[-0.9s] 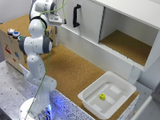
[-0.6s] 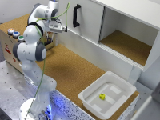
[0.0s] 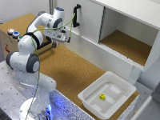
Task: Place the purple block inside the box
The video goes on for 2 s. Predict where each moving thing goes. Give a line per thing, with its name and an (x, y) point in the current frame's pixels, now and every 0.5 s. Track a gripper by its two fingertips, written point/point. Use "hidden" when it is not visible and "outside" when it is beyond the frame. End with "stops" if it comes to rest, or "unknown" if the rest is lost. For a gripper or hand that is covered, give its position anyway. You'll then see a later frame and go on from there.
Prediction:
purple block: (54, 45) (65, 54) (77, 65) (78, 68) (80, 70)
gripper: (58, 42)/(54, 41) (68, 50)/(65, 49) (80, 62)/(77, 60) (84, 68)/(81, 66) (84, 68)/(81, 65)

